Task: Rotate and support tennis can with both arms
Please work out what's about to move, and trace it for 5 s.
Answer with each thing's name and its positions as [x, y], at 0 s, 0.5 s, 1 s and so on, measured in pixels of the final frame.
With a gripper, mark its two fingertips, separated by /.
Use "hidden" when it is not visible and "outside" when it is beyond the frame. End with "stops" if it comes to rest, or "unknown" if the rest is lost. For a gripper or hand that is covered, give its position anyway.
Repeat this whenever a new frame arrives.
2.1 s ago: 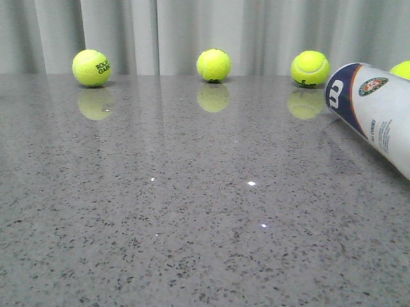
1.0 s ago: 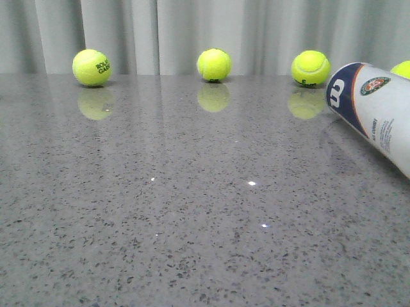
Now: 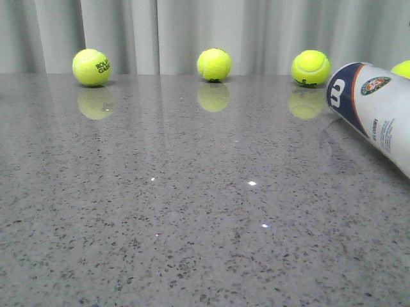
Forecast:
white and blue Wilson tennis can: [389, 118] [376, 85] [363, 53] [324, 64] [279, 86] [234, 109] stops
robot's right gripper: outside [369, 88]/outside [357, 56]/[400, 73] [262, 57]/[264, 44] [219, 108]/[222, 88] [220, 102]/[224, 77] outside outside outside outside outside

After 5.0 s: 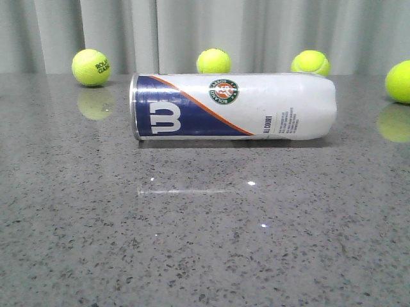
white and blue Wilson tennis can: [233, 106] [233, 107] [241, 103] [249, 99] [216, 76] [155, 40] [117, 27] [117, 39] stops
robot's left gripper: outside outside [104, 87]/[133, 51] [176, 88]/[189, 66] [192, 31]/[193, 28] outside outside outside outside outside outside

